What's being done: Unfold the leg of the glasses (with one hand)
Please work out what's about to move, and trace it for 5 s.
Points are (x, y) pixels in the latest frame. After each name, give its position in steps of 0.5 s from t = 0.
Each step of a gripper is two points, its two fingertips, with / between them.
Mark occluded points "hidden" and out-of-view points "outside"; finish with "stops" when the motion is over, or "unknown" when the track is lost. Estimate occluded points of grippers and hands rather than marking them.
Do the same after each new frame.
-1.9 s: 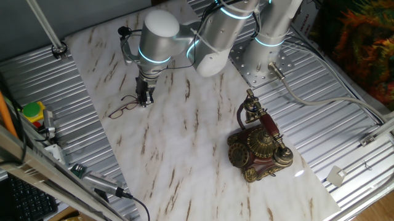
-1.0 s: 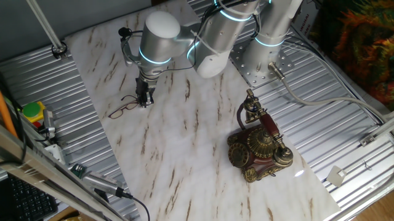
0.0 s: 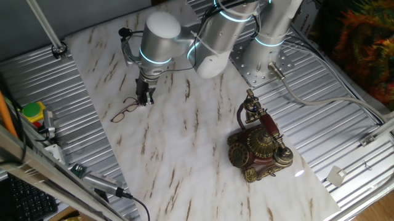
gripper: (140, 106)/(140, 105) (140, 104)/(140, 104) (139, 103)/(139, 102) (137, 101)/(137, 101) (135, 101)/(135, 100) (136, 98)/(135, 97) (135, 94)/(135, 94) (136, 92)/(136, 92) (137, 91)/(137, 90) stops

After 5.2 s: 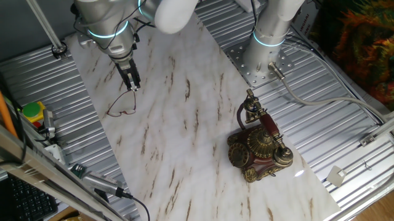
red-framed glasses: (123, 106) (124, 103) (125, 103) (126, 103) (124, 104) (123, 105) (122, 106) (120, 106) (118, 107) (115, 108) (113, 108)
gripper: (137, 90)/(137, 89) (139, 87)/(139, 86) (139, 87)/(139, 86) (139, 87)/(139, 86) (136, 88)/(136, 87) (135, 88)/(135, 87) (133, 89)/(133, 88) (133, 89)/(133, 88) (132, 89)/(132, 88) (128, 91)/(127, 90) (128, 91)/(128, 90)

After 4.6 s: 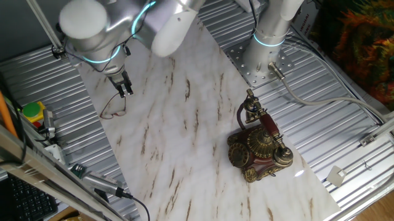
red-framed glasses: (114, 108) (113, 108) (111, 108) (110, 108) (111, 112) (112, 112) (110, 115) (104, 130) (102, 138) (102, 141) (103, 143)
gripper: (128, 91)/(127, 90) (128, 91)/(127, 90) (128, 91)/(127, 90) (129, 94)/(128, 93) (129, 97)/(129, 96) (130, 97)/(130, 96) (130, 96)/(130, 95) (131, 100)/(129, 93) (132, 102)/(129, 92) (133, 107)/(130, 98) (132, 112)/(128, 103)

